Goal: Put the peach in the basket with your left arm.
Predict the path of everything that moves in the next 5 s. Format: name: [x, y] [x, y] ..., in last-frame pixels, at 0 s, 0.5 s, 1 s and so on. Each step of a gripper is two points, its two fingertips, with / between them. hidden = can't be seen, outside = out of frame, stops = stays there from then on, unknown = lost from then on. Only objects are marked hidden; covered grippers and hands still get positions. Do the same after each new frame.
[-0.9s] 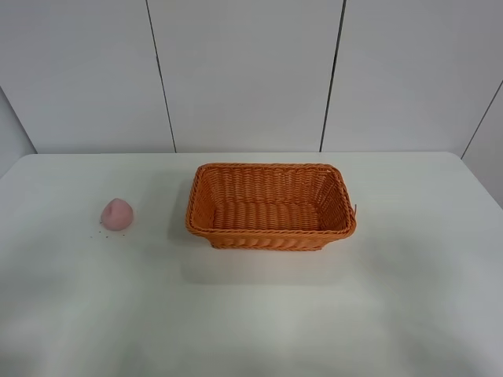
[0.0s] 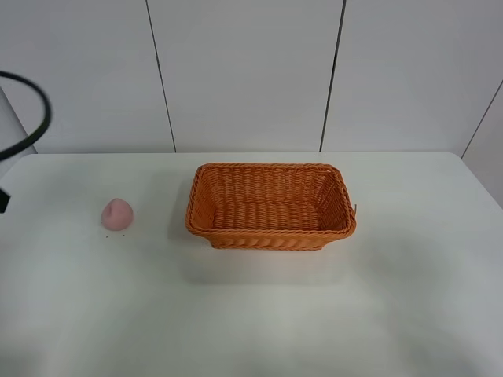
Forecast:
pink peach: [117, 214] [117, 214] [117, 214] [114, 210] [99, 176] [123, 164] [179, 181] [236, 198] [246, 208] [246, 214] [246, 214]
black robot gripper: outside [68, 170]/[108, 170] [92, 204]/[127, 203] [110, 213]/[126, 209] [103, 180]/[105, 171] [123, 167]/[132, 162] [173, 181]/[192, 183] [223, 196]/[251, 204] [204, 159]/[238, 168] [156, 127]/[192, 134] [90, 135]/[127, 138]

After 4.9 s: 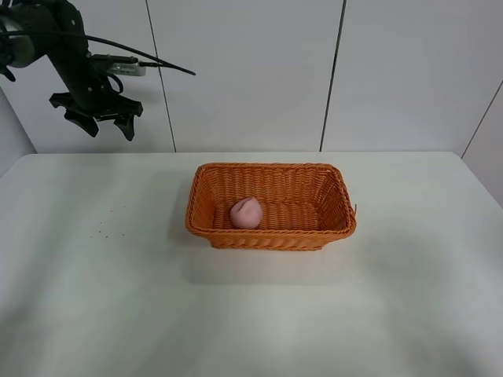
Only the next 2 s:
black robot gripper: [94, 137]/[130, 141] [79, 129]/[119, 129] outside outside outside

